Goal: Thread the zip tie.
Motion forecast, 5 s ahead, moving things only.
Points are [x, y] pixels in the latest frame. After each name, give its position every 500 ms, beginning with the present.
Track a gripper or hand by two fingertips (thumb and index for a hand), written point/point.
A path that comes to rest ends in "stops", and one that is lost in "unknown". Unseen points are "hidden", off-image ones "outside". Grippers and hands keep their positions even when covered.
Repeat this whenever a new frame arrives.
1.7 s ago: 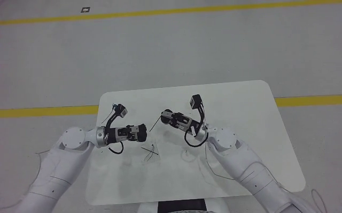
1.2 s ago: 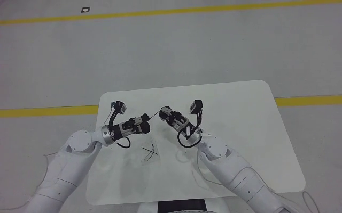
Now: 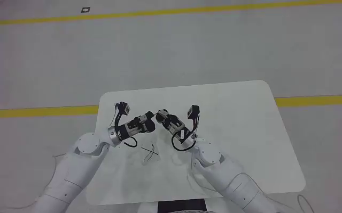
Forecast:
hand on the left: outside outside outside outside outside outside outside [323, 3]/[320, 5] [164, 18]/[167, 20] [73, 22]/[76, 24] outside
hand on the right: outside outside outside outside outside outside outside [322, 6]/[317, 11] [181, 32]/[173, 37] [95, 46]/[90, 51] outside
robot's left gripper: [154, 124]/[152, 114] [153, 122]/[151, 112] [155, 119]/[154, 113] stops

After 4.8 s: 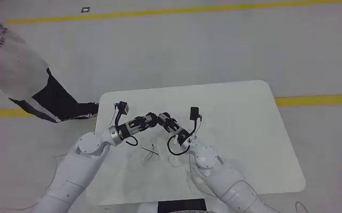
black zip tie: [151, 119] [150, 119] [149, 120] [148, 120] [145, 124] [142, 128] [140, 132] [139, 134] stops
robot's left gripper: [156, 117]/[156, 116] [156, 117]/[156, 116] [155, 116]/[155, 116] [153, 118]/[153, 118] [152, 119]/[152, 119] [144, 125]/[144, 125] [143, 131]/[143, 131] [144, 134]/[144, 134] stops
robot's right gripper: [159, 114]/[159, 114] [159, 114]/[159, 114] [161, 112]/[161, 114] [171, 107]/[172, 120] [171, 107]/[171, 120] [159, 117]/[160, 132] [161, 120]/[157, 140] [160, 123]/[156, 142] [153, 129]/[152, 140] [150, 133]/[150, 136] [149, 132]/[149, 133]

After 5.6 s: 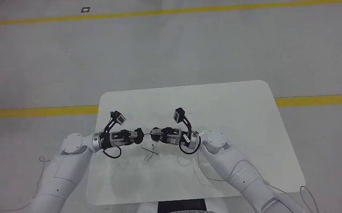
robot's right gripper: [150, 132]/[150, 132] [150, 132]/[150, 132] [156, 128]/[156, 129] [155, 125]/[153, 138] [150, 129]/[150, 133] [148, 130]/[148, 132] [148, 131]/[148, 131] [147, 132]/[147, 132] [149, 127]/[149, 127] stops

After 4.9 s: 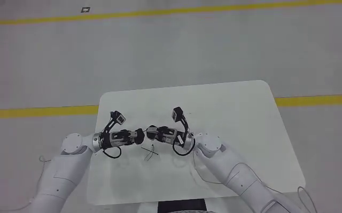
black zip tie: [138, 133] [138, 132] [137, 133] [137, 134] [135, 135] [135, 135] [135, 135] [131, 134] [126, 133] [123, 132] [117, 129]
robot's left gripper: [144, 135]/[144, 133] [144, 135]/[144, 134] [144, 135]/[144, 134] [144, 135]/[144, 134] [144, 134]/[144, 134] [144, 134]/[144, 134] [144, 134]/[144, 134] [139, 132]/[139, 132] [135, 132]/[135, 132] [134, 131]/[133, 131] [122, 126]/[122, 125]
robot's right gripper: [146, 129]/[146, 130] [148, 128]/[148, 128] [146, 131]/[146, 131] [145, 132]/[145, 132] [144, 133]/[144, 133] [146, 130]/[146, 133] [157, 120]/[156, 135] stops

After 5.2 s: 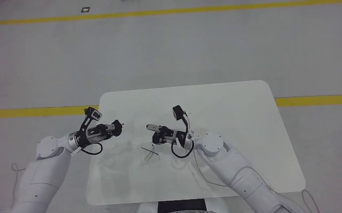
robot's right gripper: [148, 126]/[154, 138] [136, 144]/[157, 149] [130, 151]/[154, 150] [130, 151]/[155, 149] [135, 148]/[161, 145] [138, 149]/[166, 145] [137, 150]/[164, 145] [138, 152]/[166, 143] [148, 148]/[159, 144] [151, 149]/[162, 145] [154, 149]/[163, 145]

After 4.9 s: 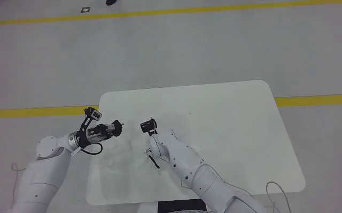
robot's right gripper: [154, 149]/[163, 145] [155, 148]/[165, 144] [158, 148]/[163, 146] [159, 148]/[162, 146] [160, 146]/[160, 146] [160, 146]/[161, 146] [156, 148]/[160, 147] [156, 148]/[161, 146] [156, 150]/[160, 148] [157, 147]/[158, 147] [155, 146]/[156, 146]

